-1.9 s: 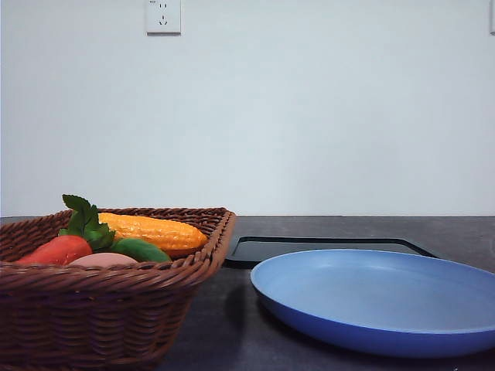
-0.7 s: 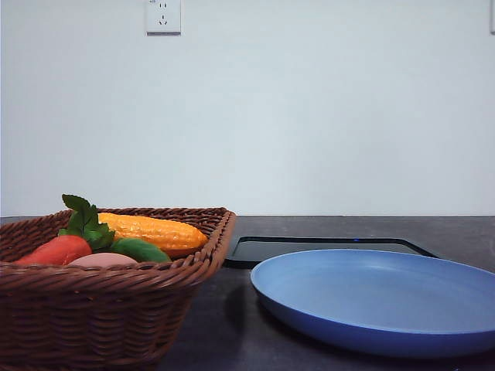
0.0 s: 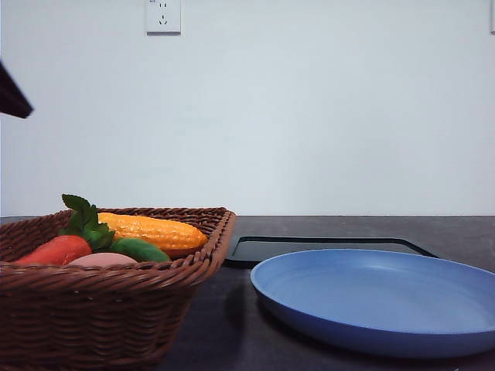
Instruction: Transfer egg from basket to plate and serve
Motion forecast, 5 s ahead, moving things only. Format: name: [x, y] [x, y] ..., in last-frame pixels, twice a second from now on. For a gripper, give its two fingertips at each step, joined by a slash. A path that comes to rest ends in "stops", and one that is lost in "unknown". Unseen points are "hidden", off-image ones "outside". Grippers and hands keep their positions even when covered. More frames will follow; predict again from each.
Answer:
pinkish-brown egg: [104, 274] [104, 274] [104, 274] [104, 274] [104, 274] [104, 274] [101, 274] [95, 273] [113, 210] [249, 58] [302, 123]
blue plate: [391, 301] [391, 301] [390, 290] [388, 255] [386, 220] [399, 182] [403, 172] [404, 172] [395, 166] [369, 168] [350, 178]
robot's left gripper: [40, 112]/[40, 112] [58, 131]/[82, 105] [58, 131]/[81, 105] [58, 131]/[81, 105] [78, 142]/[106, 107] [96, 235]/[128, 225] [97, 294]/[125, 296] [93, 307]/[105, 309] [125, 223]/[136, 223] [277, 67]/[290, 57] [319, 151]/[335, 144]
robot's right gripper: outside outside [462, 285]/[488, 299] [459, 297]/[459, 297] [466, 214]/[466, 214] [483, 157]/[483, 157] [488, 153]/[488, 153] [488, 153]/[488, 153] [481, 149]/[481, 149] [453, 169]/[453, 169] [441, 176]/[441, 176]

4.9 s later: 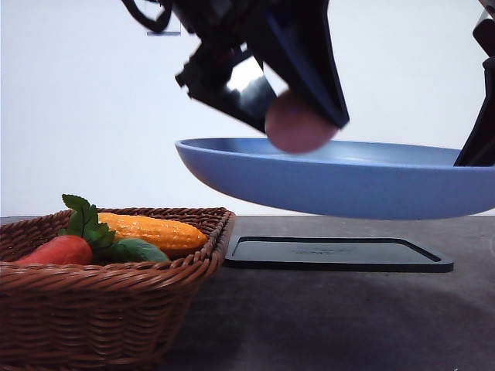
pinkish-brown egg: [301, 121] [309, 131] [317, 141] [321, 160] [323, 186] [310, 213] [288, 233] stops
blue plate: [350, 178] [350, 179] [350, 180] [346, 186] [338, 197] [332, 217] [330, 239] stops
robot's left gripper: [318, 134]/[334, 126] [317, 167]/[339, 159] [313, 168]/[358, 151] [299, 93]/[342, 64] outside outside outside outside outside [37, 53]/[37, 53] [7, 49]/[7, 49]
robot's right gripper: [441, 176]/[441, 176] [441, 176]/[441, 176] [441, 177]/[441, 177] [442, 194]/[442, 194] [405, 194]/[405, 194] [383, 222]/[383, 222] [382, 237]/[393, 245] [385, 223]/[401, 234] [409, 129]/[409, 129] [400, 26]/[400, 26] [404, 69]/[404, 69]

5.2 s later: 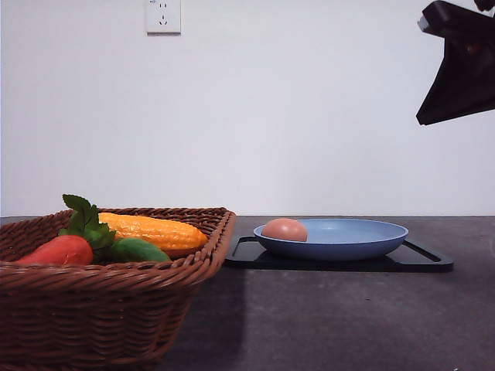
robot's right gripper: [410, 109]/[410, 109] [409, 108]/[409, 108] [409, 108]/[409, 108] [409, 108]/[409, 108] [409, 108]/[409, 108] [409, 108]/[409, 108] [476, 54]/[476, 54] outside outside stops

